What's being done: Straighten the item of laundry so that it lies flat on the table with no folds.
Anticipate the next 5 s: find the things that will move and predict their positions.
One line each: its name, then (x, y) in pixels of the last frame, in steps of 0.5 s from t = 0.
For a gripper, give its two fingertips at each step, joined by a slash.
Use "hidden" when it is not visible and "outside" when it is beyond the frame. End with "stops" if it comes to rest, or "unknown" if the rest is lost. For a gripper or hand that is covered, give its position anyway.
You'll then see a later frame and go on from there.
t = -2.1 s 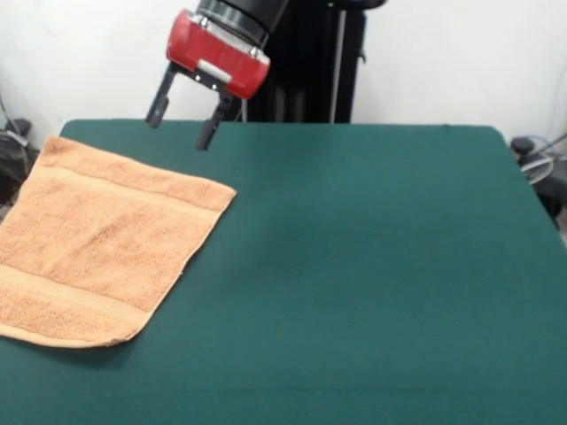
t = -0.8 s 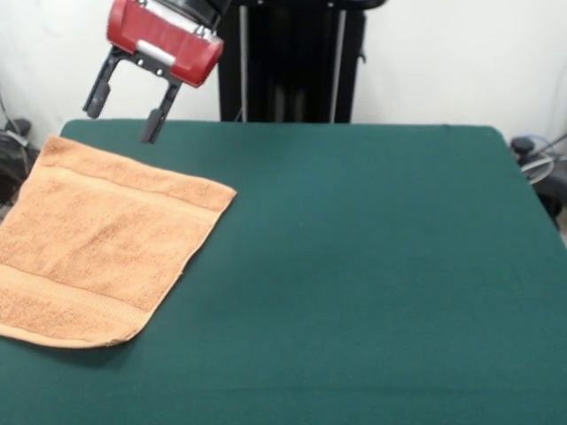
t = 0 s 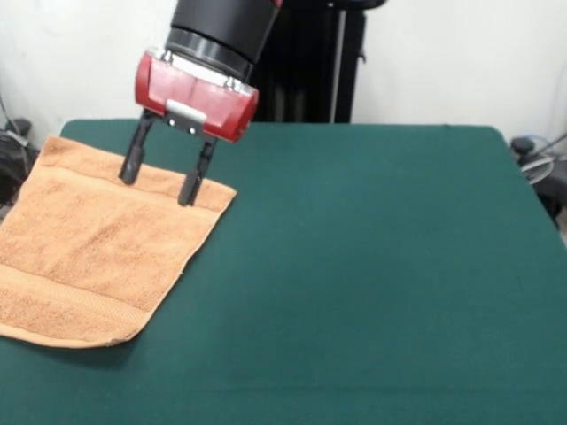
gripper: (182, 198)/(140, 182) (205, 251)/(159, 235) (212, 303)/(165, 287) (218, 325)/(177, 309) (194, 317)/(158, 298) (165, 312)/(130, 291) (129, 305)/(92, 282) (95, 303)/(57, 278) (104, 332)/(66, 310) (127, 342)/(90, 322) (143, 346)/(105, 327)

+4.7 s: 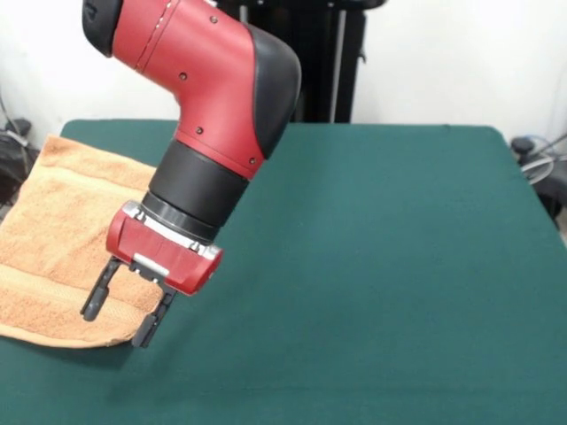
gripper: (136, 344)/(98, 324) (148, 348)/(110, 329) (150, 349)/(113, 331) (161, 351)/(125, 334) (167, 352)/(132, 335) (167, 344)/(133, 327) (158, 339)/(124, 322) (145, 336)/(112, 320) (144, 337)/(111, 320) (140, 343)/(106, 326) (130, 344)/(95, 327)

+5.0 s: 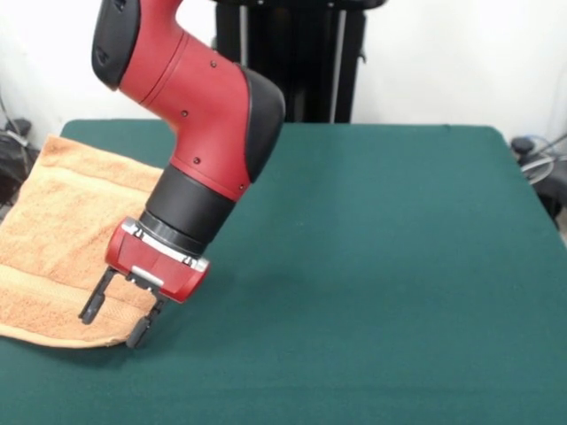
gripper: (130, 344)/(95, 327) (127, 345)/(92, 329) (146, 355)/(110, 341) (143, 357)/(125, 351) (139, 356)/(139, 356) (147, 358)/(147, 358) (181, 364)/(145, 351) (161, 357)/(125, 343) (152, 353)/(117, 338) (147, 357)/(112, 341) (143, 355)/(108, 340)

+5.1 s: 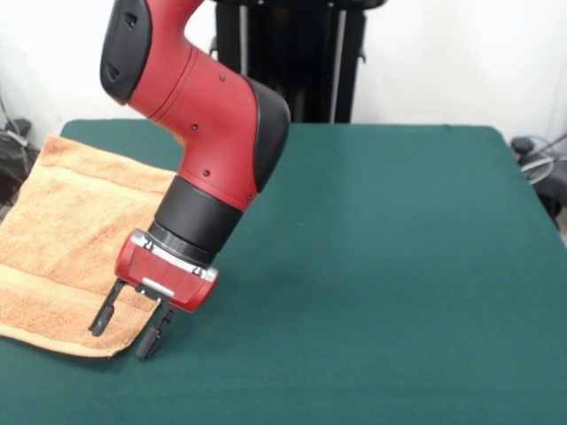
orange towel: (92, 249) (91, 249) (90, 248) (88, 247) (88, 246) (88, 246) (89, 244) (92, 242) (97, 243) (101, 246) (105, 249)
gripper: (141, 354)/(106, 339) (132, 352)/(98, 336) (110, 346)/(75, 329) (93, 340)/(79, 333) (85, 336)/(85, 336) (85, 336)/(85, 336) (89, 334)/(89, 334) (120, 317)/(120, 317) (168, 311)/(168, 311) (186, 310)/(186, 310) (208, 304)/(208, 304)

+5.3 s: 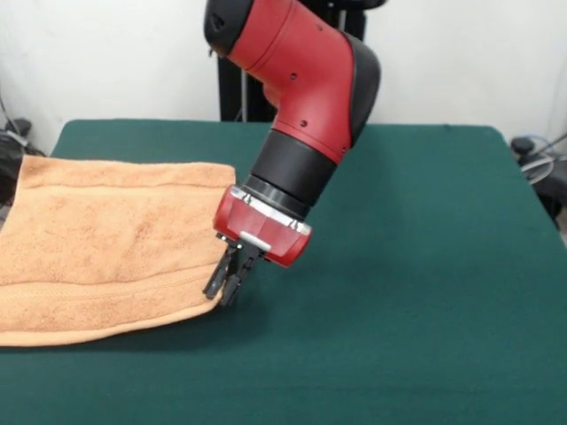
orange towel: (108, 251) (117, 257) (125, 262) (139, 268) (143, 267) (158, 273) (158, 274) (158, 274) (163, 275) stops
gripper: (229, 301)/(229, 301) (257, 297)/(257, 297) (283, 297)/(283, 297) (281, 292)/(281, 292) (302, 278)/(302, 278) (317, 274)/(317, 274) (311, 276)/(311, 276) (316, 279)/(307, 274) (327, 286)/(296, 266) (322, 283)/(291, 263) (283, 228)/(250, 207)

